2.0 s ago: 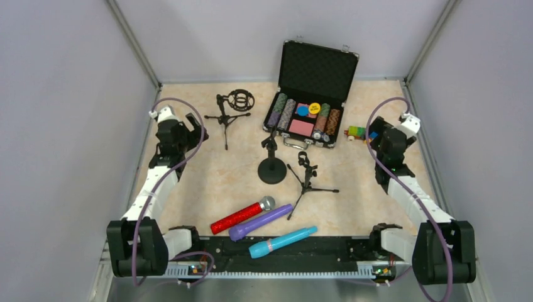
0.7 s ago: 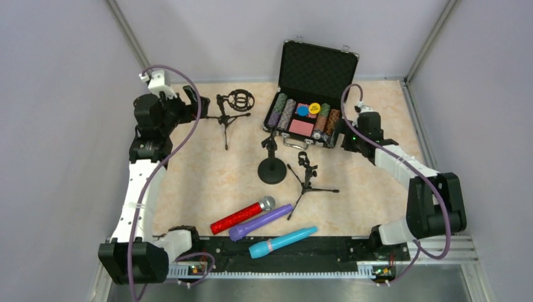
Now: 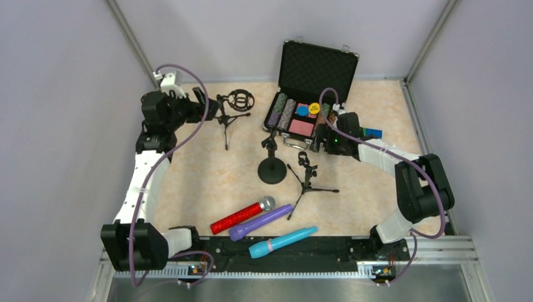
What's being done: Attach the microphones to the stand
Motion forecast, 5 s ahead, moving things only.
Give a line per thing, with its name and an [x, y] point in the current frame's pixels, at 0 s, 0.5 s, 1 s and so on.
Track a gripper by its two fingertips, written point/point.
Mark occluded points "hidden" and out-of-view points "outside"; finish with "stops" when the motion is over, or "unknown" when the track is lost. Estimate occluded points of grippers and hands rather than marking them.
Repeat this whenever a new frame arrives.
robot's left gripper: [199, 104]/[219, 102] [200, 108]/[220, 106] [199, 106]/[218, 103] [201, 111]/[220, 110] [196, 126]/[217, 122] [200, 113]/[219, 108] [203, 94]/[223, 100] [209, 104]/[226, 115] [213, 99]/[227, 109] [224, 100]/[227, 102] [226, 107]/[230, 110]
robot's right gripper: [310, 148]/[329, 150] [309, 149]/[328, 151] [309, 140]/[329, 141] [308, 130]/[328, 131] [304, 122]/[324, 121] [306, 126]/[326, 125] stops

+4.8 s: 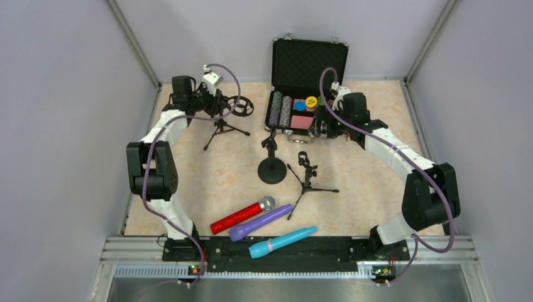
black tripod stand with ring shock mount: [229, 117] [236, 131] stops
robot's left gripper: [224, 102]/[227, 105] [235, 119]/[240, 121] [227, 126]/[233, 128] [226, 127]/[233, 128] [220, 125]/[237, 128] [207, 126]/[232, 129] [213, 134]/[237, 134] [221, 144]/[243, 145] [218, 149]/[240, 150] [220, 146]/[241, 149] [223, 146]/[245, 149]
robot's right gripper: [310, 129]/[330, 127] [308, 129]/[328, 128] [307, 129]/[326, 127] [307, 129]/[326, 127] [307, 127]/[327, 125] [306, 125]/[326, 123] [302, 121]/[319, 121] [286, 125]/[300, 126] [277, 132]/[289, 135] [273, 137]/[283, 140] [264, 142]/[272, 146]

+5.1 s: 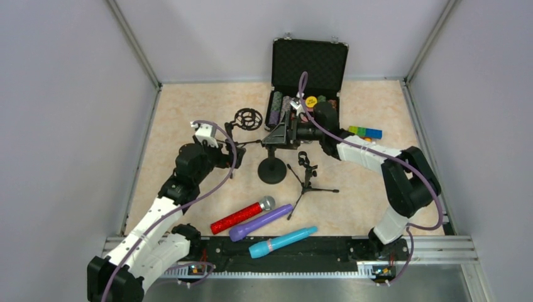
robot's left gripper: [223, 145]/[245, 149] [233, 153]/[250, 164] [241, 166]/[253, 182] [249, 177]/[258, 195] [254, 193]/[261, 210] [254, 193]/[262, 210] [256, 192]/[265, 207] [251, 184]/[262, 200] [252, 179]/[265, 193] [250, 194]/[263, 204] [253, 199]/[266, 209]
robot's right gripper: [263, 142]/[270, 146] [263, 138]/[272, 141] [267, 138]/[279, 139] [273, 137]/[285, 134] [287, 136]/[300, 133] [294, 138]/[308, 136] [299, 137]/[314, 134] stops

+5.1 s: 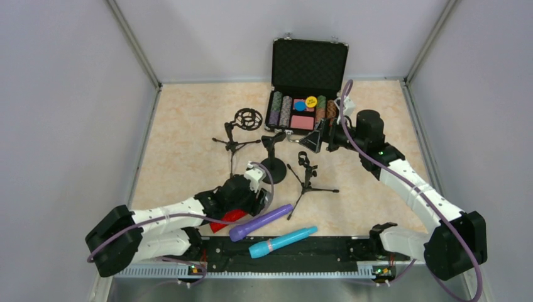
red glitter microphone: [242, 212] [243, 206] [243, 198] [238, 176] [240, 150] [245, 127] [253, 125] [260, 129] [263, 132] stops
robot's left gripper: [252, 197]/[265, 205] [253, 195]/[262, 200] [251, 180]/[260, 186] [238, 159]/[249, 166] [245, 133]/[256, 140] [244, 106]/[254, 112] [255, 102]/[262, 108] [263, 107]/[268, 111] [268, 111]/[272, 114] [265, 111]/[269, 114] [257, 107]/[268, 114]
robot's right gripper: [300, 141]/[316, 136] [300, 141]/[315, 137] [300, 140]/[315, 136] [298, 130]/[312, 125] [291, 124]/[302, 116] [277, 132]/[285, 120] [266, 132]/[271, 118] [259, 137]/[260, 123] [255, 136]/[255, 126] [253, 133]/[252, 130] [252, 135]/[251, 131]

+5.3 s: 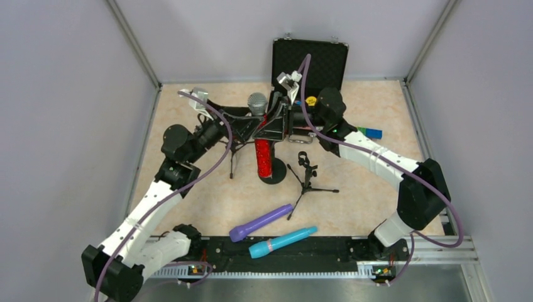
black tripod stand with ring shock mount: [238, 134] [238, 134] [238, 134] [238, 134] [238, 134] [238, 136] [235, 143] [233, 153] [230, 157] stops
red glitter microphone: [261, 134] [268, 128] [285, 117] stops
robot's left gripper: [249, 108]/[263, 116] [225, 105]/[245, 113] [220, 117]/[244, 127] [223, 126]/[244, 137] [226, 124]/[244, 135] [230, 126]/[238, 130] [225, 134]/[233, 138] [220, 144]/[229, 147] [219, 148]/[228, 151] [218, 146]/[237, 155] [223, 136]/[244, 147]
robot's right gripper: [252, 135]/[251, 130] [259, 127]/[259, 122] [276, 116]/[277, 111] stops

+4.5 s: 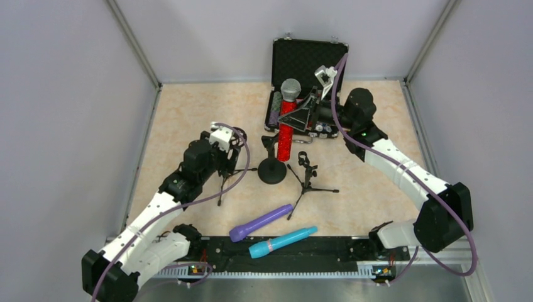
red glitter microphone: [287, 118] [287, 118] [287, 118] [287, 118] [287, 115] [275, 103] [261, 92] [248, 88] [235, 96] [233, 106] [234, 109]
robot's left gripper: [218, 146]/[237, 155] [223, 135]/[244, 145] [232, 109]/[256, 120] [225, 105]/[246, 110] [194, 121]/[209, 115] [187, 136]/[204, 128] [191, 142]/[209, 138] stops
robot's right gripper: [278, 118]/[280, 114] [278, 118]/[280, 114] [278, 118]/[280, 113] [278, 118]/[280, 113] [277, 115]/[280, 110] [266, 103]/[268, 99] [249, 90]/[252, 88] [240, 85]/[243, 83] [222, 96]/[226, 90] [223, 106]/[227, 100] [224, 108]/[228, 101]

